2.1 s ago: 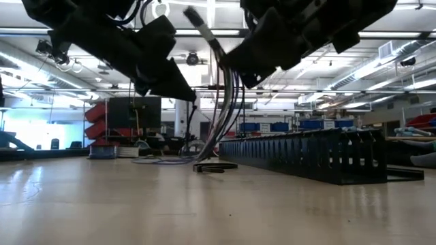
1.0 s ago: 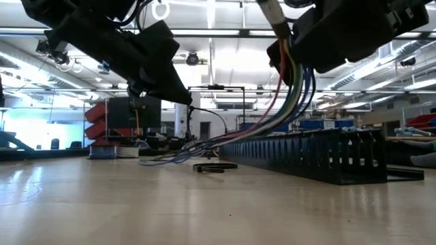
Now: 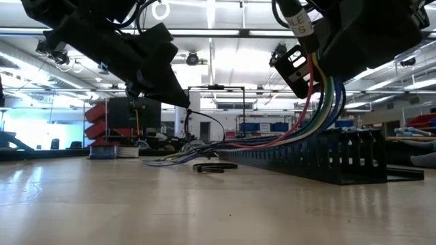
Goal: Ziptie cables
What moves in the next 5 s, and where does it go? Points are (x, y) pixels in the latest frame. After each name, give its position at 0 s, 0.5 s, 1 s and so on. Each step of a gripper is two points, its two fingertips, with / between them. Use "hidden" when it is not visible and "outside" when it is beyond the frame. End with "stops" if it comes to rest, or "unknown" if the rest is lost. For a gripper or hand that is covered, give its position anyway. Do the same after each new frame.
multicoloured cable bundle with taped end: (283, 129) (259, 153) (221, 178) (211, 176) (210, 173) (206, 168) (205, 165) stops
black zip tie: (205, 130) (201, 132) (199, 131) (203, 120) (203, 118) (203, 114) (204, 112) stops
robot's left gripper: (189, 104)/(189, 104) (191, 102)/(191, 102) (191, 101)/(191, 101) (199, 84)/(199, 84) (199, 82)/(199, 82) (198, 79)/(198, 79) (200, 76)/(200, 76) stops
robot's right gripper: (319, 68)/(319, 68) (306, 72)/(291, 81) (279, 34)/(252, 57) (221, 57)/(217, 65) (209, 81)/(207, 85) (205, 83)/(206, 88) (203, 79)/(205, 84) (203, 79)/(205, 84) (200, 81)/(203, 87) (198, 77)/(201, 83) (199, 80)/(201, 84)

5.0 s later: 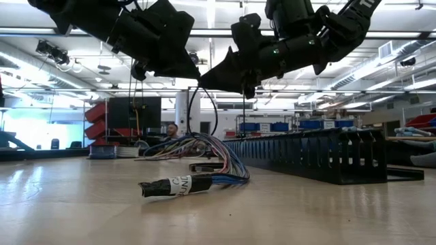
black zip tie: (202, 110) (202, 110) (202, 110) (203, 110) (202, 110) (202, 111) (197, 111) stops

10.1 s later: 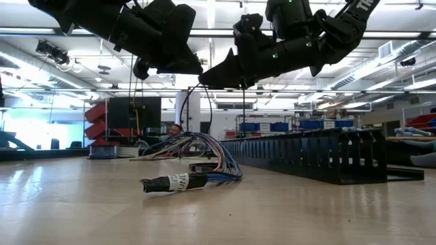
black zip tie: (196, 110) (196, 111) (196, 113) (196, 116) (197, 118) (198, 120) (197, 121) (200, 120) (199, 113) (196, 105) (193, 97)
robot's left gripper: (202, 71)/(202, 71) (202, 71)/(202, 71) (201, 73)/(201, 73) (202, 84)/(202, 84) (203, 81)/(203, 81) (203, 81)/(203, 81) (205, 76)/(205, 76) (204, 65)/(204, 65) (197, 53)/(197, 53) (187, 38)/(187, 38) (184, 27)/(184, 27)
robot's right gripper: (198, 78)/(200, 80) (194, 91)/(196, 93) (193, 90)/(195, 92) (193, 89)/(196, 92) (195, 93)/(197, 95) (196, 94)/(196, 94) (197, 100)/(197, 100) (200, 109)/(200, 109) (201, 137)/(201, 137) (201, 140)/(202, 140) (200, 143)/(200, 143)

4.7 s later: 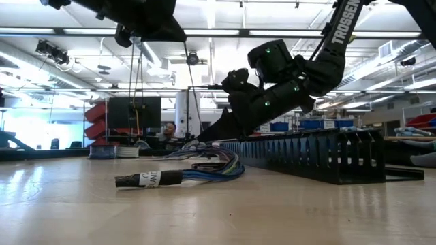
black zip tie: (195, 102) (193, 94) (191, 88) (191, 87) (182, 127) (185, 126) (160, 145) (136, 159) (129, 160) stops
flat black duct cover: (375, 171) (375, 171) (375, 171) (375, 171) (369, 171) stops
robot's left gripper: (186, 36)/(186, 36) (182, 20)/(182, 20) (178, 14)/(178, 14) (177, 12)/(177, 12) (182, 13)/(184, 11) (161, 13)/(166, 9) (158, 49)/(161, 44) (163, 85)/(166, 78) (168, 153)/(170, 148) (172, 157)/(173, 150) (171, 173)/(173, 168)
robot's right gripper: (199, 140)/(199, 140) (201, 144)/(201, 144) (200, 142)/(200, 142) (200, 143)/(200, 143) (201, 146)/(202, 146) (198, 136)/(198, 136) (197, 125)/(198, 126) (192, 113)/(194, 119) (212, 62)/(210, 70) (246, 36)/(243, 45) (250, 43)/(248, 52)

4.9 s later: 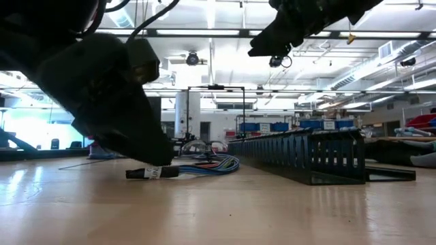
multicoloured cable bundle with taped end: (192, 166) (192, 166) (178, 154) (190, 112) (189, 109) (176, 113) (176, 114) (179, 117) (180, 122) (155, 142) (123, 167)
black zip tie: (129, 160) (129, 160) (123, 160) (122, 159) (124, 159) (120, 159) (121, 159) (123, 160) stops
second black zip tie: (213, 167) (212, 167) (200, 167) (201, 166) (202, 166) (202, 166) (202, 166) (209, 141) (226, 79) (227, 57) (225, 46)
black slotted cable duct: (300, 155) (300, 155) (300, 155) (300, 155) (300, 155) (300, 155) (303, 154) (307, 154) (311, 156) stops
flat black duct cover: (366, 171) (366, 171) (366, 171) (366, 171) (366, 171) (366, 171) (366, 171) (368, 171) (374, 171) stops
robot's left gripper: (169, 166)/(172, 160) (172, 183)/(173, 184) (151, 166)/(151, 166) (156, 57)/(156, 57) (138, 77)/(138, 77) (123, 80)/(123, 80) (123, 85)/(123, 85) (127, 84)/(127, 84) (130, 91)/(130, 91) (115, 101)/(111, 97) (171, 64)/(172, 55)
robot's right gripper: (250, 43)/(248, 52) (250, 43)/(248, 52) (250, 43)/(248, 52) (265, 48)/(253, 61) (240, 101)/(226, 109) (213, 153)/(205, 155) (216, 161)/(211, 161) (218, 167)/(218, 167) (227, 69)/(227, 69) (239, 44)/(239, 44) (229, 39)/(229, 39)

